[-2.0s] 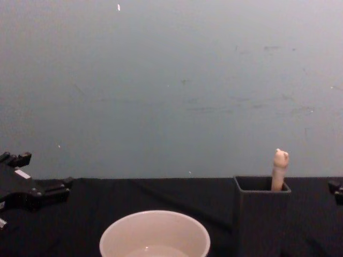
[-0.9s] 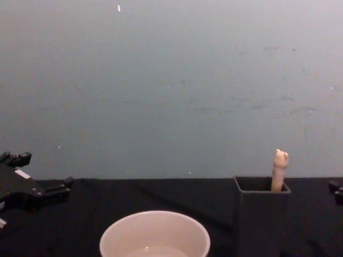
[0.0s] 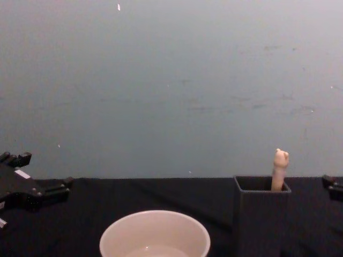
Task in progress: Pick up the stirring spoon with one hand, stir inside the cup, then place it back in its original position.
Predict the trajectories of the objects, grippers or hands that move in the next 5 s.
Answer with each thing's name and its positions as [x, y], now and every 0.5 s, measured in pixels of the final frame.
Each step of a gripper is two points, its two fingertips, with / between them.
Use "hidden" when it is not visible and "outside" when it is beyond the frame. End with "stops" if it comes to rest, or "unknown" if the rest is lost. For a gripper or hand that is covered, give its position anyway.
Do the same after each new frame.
metal spoon with beige bear handle: [274, 203] [274, 203] [274, 203] [274, 203] [274, 203] [274, 203] [273, 196] [272, 189] [266, 165] [255, 115] [216, 107]
robot's right gripper: [329, 182]/outside [287, 157]/[323, 142] [257, 157]/[293, 146] [244, 167]/[280, 155] [248, 168]/[284, 157] [249, 167]/[283, 157] [257, 164]/[275, 158] [263, 163]/[271, 160] [262, 114]/[270, 113] [266, 42]/[274, 42] [212, 48]/[218, 48]

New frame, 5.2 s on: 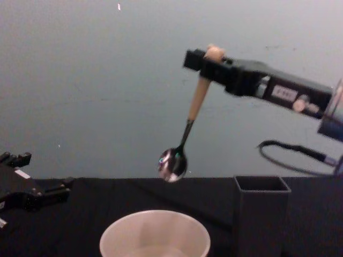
metal spoon with beige bear handle: [193, 115] [178, 153] [164, 192] [156, 207] [162, 212] [161, 213] [140, 221] [151, 212] [167, 206] [180, 217] [160, 220]
robot's right gripper: [189, 60]/[195, 59] [157, 125]/[163, 121] [150, 147]/[156, 141] [140, 165]/[146, 158] [142, 174]/[148, 167] [156, 167]/[162, 160] [124, 175]/[131, 168] [135, 163]/[142, 156] [152, 164]/[159, 158] [164, 175]/[170, 168] [147, 176]/[154, 169]

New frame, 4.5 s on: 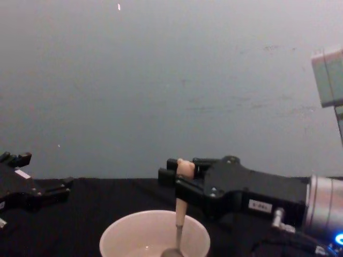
metal spoon with beige bear handle: [180, 217] [160, 220] [153, 215] [165, 205] [178, 213] [162, 221] [151, 216] [164, 209] [174, 209] [177, 221] [157, 225]
robot's right gripper: [164, 175]/[170, 168] [147, 176]/[154, 169] [133, 167]/[140, 161] [150, 161]/[157, 155] [163, 170]/[169, 164] [146, 181]/[153, 174] [131, 170]/[138, 164] [150, 167]/[157, 161] [159, 168]/[166, 162] [168, 177]/[175, 171] [136, 182]/[143, 175]

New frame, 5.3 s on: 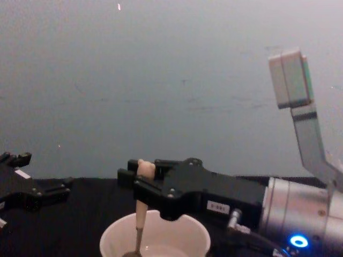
metal spoon with beige bear handle: [140, 220] [153, 210] [159, 201] [167, 167] [198, 118] [226, 127] [254, 136] [270, 149] [266, 167] [263, 185] [263, 198]
robot's right gripper: [124, 175]/[131, 169] [137, 166]/[144, 160] [144, 164]/[152, 158] [151, 123]/[158, 118] [196, 57]/[203, 53] [247, 59]/[255, 56] [267, 76]/[274, 72] [258, 107]/[266, 104] [254, 132]/[261, 129] [253, 152]/[261, 149] [253, 155]/[261, 153]

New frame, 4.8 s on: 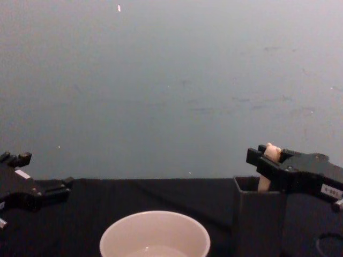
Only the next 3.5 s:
metal spoon with beige bear handle: [261, 196] [267, 200] [272, 203] stops
robot's right gripper: [253, 155]/[261, 153] [249, 155]/[263, 151] [240, 158]/[270, 148] [260, 101]/[299, 95] [288, 168]/[329, 157] [285, 199]/[326, 188] [285, 197]/[326, 186] [285, 196]/[326, 185]

